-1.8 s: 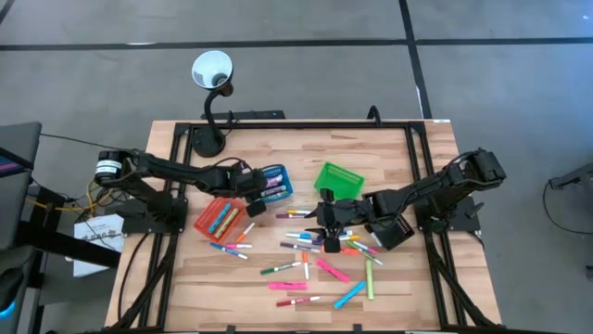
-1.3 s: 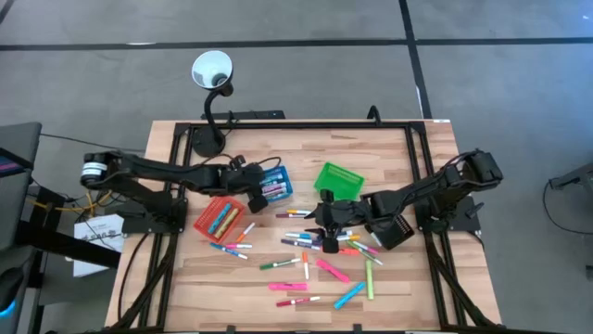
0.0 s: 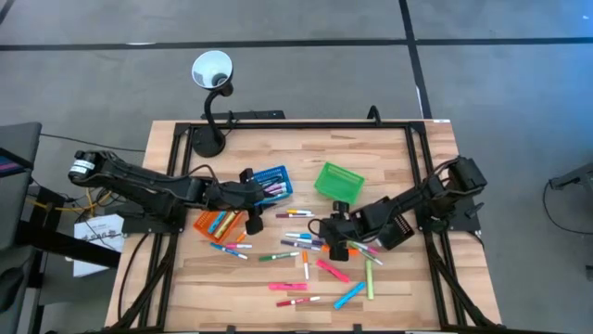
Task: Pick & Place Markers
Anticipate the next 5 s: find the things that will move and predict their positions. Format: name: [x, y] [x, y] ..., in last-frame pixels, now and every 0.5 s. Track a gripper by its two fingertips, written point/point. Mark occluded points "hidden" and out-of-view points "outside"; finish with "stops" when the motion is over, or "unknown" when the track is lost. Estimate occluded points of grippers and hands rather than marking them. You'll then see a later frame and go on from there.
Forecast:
blue and white marker: [305, 240] [305, 230] [291, 207] [270, 194] hidden [270, 192] stops
orange highlighter: [340, 250] [340, 250] [340, 250] [340, 250] [340, 250] [340, 250] [340, 250] [340, 250] [337, 248] [319, 236] [301, 214]
robot's left gripper: [275, 197]/[276, 203] [275, 197]/[276, 203] [269, 187]/[271, 194] [264, 190]/[265, 197] [267, 191]/[268, 198] [267, 192]/[268, 199] [266, 195]/[267, 202] [267, 197]/[269, 204] [268, 198]/[270, 205] [270, 205]/[271, 212] [283, 200]/[285, 212]
robot's right gripper: [326, 238]/[326, 228] [325, 232]/[326, 229] [293, 207]/[293, 203] [260, 185]/[260, 181] [260, 191]/[259, 185] [292, 196]/[290, 184] [339, 230]/[339, 221] [339, 253]/[339, 246] [340, 253]/[340, 248] [312, 233]/[312, 228] [301, 217]/[301, 213]

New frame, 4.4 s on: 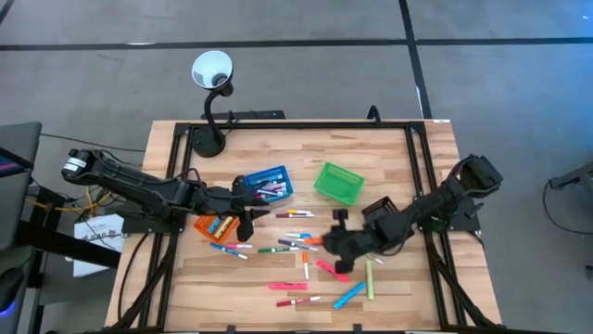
orange highlighter: [323, 241] [303, 215] [293, 212] [291, 214] [270, 204] [215, 203] [219, 210] [221, 212] [223, 214] [224, 220] [224, 220]
robot's left gripper: [269, 205]/[270, 211] [280, 201]/[281, 212] [287, 204]/[288, 217] [288, 208]/[288, 212] [264, 204]/[265, 208] [212, 207]/[214, 210] [214, 212]/[216, 215] [214, 210]/[221, 218] [236, 201]/[240, 209] [250, 201]/[253, 209] [252, 197]/[255, 206]
robot's right gripper: [320, 240]/[320, 236] [301, 218]/[301, 214] [294, 214]/[294, 210] [292, 213]/[292, 208] [299, 213]/[300, 201] [302, 217]/[303, 204] [303, 215]/[304, 203] [302, 219]/[303, 207] [308, 245]/[308, 233] [330, 274]/[332, 262] [337, 279]/[339, 268]

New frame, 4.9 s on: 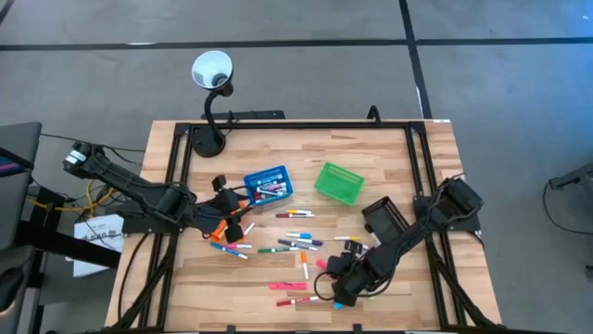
pink highlighter: [333, 271] [330, 271] [301, 224] [290, 218] [286, 216] [282, 215] [272, 214] [236, 207] [217, 212] [220, 215] [220, 216]
robot's left gripper: [252, 198]/[255, 206] [253, 197]/[256, 206] [271, 213]/[271, 224] [279, 210]/[280, 223] [280, 213]/[281, 221] [281, 215]/[281, 219] [272, 217]/[273, 221] [227, 206]/[229, 209] [211, 211]/[214, 214] [214, 208]/[220, 214] [239, 207]/[243, 213]
robot's right gripper: [336, 279]/[338, 267] [334, 268]/[334, 266] [305, 228]/[305, 224] [292, 220]/[292, 216] [288, 217]/[288, 213] [288, 218]/[288, 213] [289, 224]/[288, 211] stops

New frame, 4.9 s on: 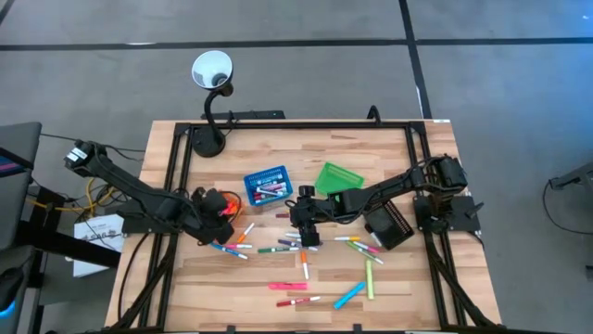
pink highlighter: [287, 286] [287, 286] [287, 286] [287, 286] [288, 285] [288, 284] [282, 274] [255, 238] [238, 217] [233, 214] [229, 213]
robot's left gripper: [230, 207]/[235, 214] [256, 221]/[258, 228] [274, 248]/[274, 256] [275, 272]/[274, 280] [282, 280]/[281, 288] [281, 280]/[280, 288] [278, 277]/[277, 282] [245, 233]/[245, 238] [230, 218]/[231, 222] [225, 214]/[226, 217] [221, 217]/[223, 220]
robot's right gripper: [292, 225]/[291, 211] [291, 229]/[291, 215] [292, 238]/[290, 224] [291, 236]/[289, 222] [291, 237]/[289, 222] [291, 237]/[289, 222] [291, 237]/[289, 222] [291, 237]/[289, 222] [292, 240]/[291, 225] [292, 246]/[290, 231] [293, 246]/[290, 231]

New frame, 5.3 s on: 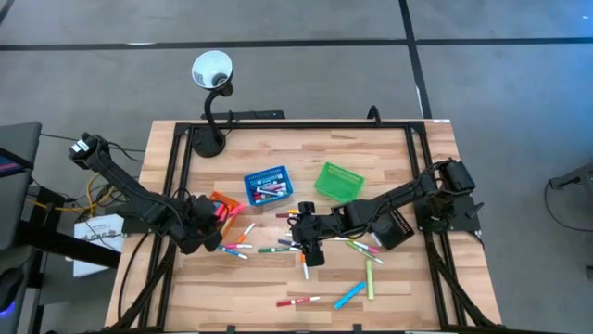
green-capped marker: [278, 250] [278, 250] [278, 250] [278, 250] [278, 250] [279, 250] [279, 250] [281, 247] [280, 242] [280, 237] [284, 231]
robot's left gripper: [222, 220]/[223, 223] [214, 225]/[216, 227] [212, 221]/[216, 225] [226, 215]/[229, 222] [253, 225]/[255, 234] [271, 236]/[272, 244] [271, 245]/[272, 251] [270, 245]/[270, 251] [273, 241]/[273, 243] [274, 237]/[274, 239] [276, 231]/[277, 234]
robot's right gripper: [293, 246]/[291, 231] [293, 247]/[291, 231] [293, 247]/[291, 231] [291, 240]/[289, 225] [295, 240]/[294, 225] [312, 245]/[311, 230] [308, 248]/[308, 233] [302, 249]/[302, 234] [295, 251]/[293, 236] [290, 242]/[289, 228] [289, 234]/[289, 230]

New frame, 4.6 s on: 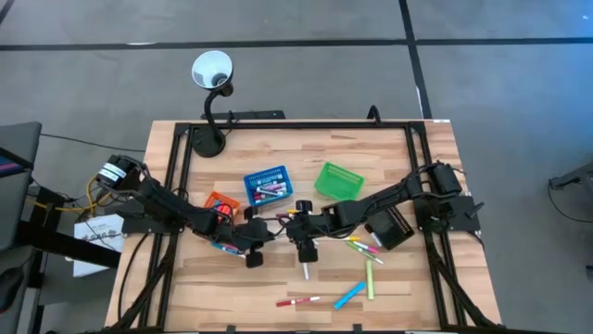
green-capped marker: [280, 236] [285, 230] [288, 228] [289, 228] [290, 227] [290, 226] [291, 227] hidden hidden hidden hidden
yellow-capped marker: [299, 212] [299, 212] [299, 212] [299, 212] [299, 211] [299, 205] [299, 199] stops
maroon-capped marker: [296, 215] [296, 215] [296, 215] [296, 215] [296, 215] [296, 209] [296, 202] stops
long purple marker: [299, 234] [299, 234] [299, 235] [299, 236] [299, 237] [299, 237] [297, 240] [296, 246] stops
robot's left gripper: [274, 236]/[274, 238] [277, 229]/[277, 233] [278, 219]/[280, 226] stops
robot's right gripper: [290, 241]/[289, 228] [289, 232]/[289, 230] [302, 224]/[302, 220] [300, 223]/[300, 221] [298, 236]/[299, 229] [295, 230]/[296, 224] [294, 231]/[294, 228] [297, 219]/[297, 217] [339, 181]/[340, 180] [336, 184]/[337, 182] [335, 186]/[337, 180]

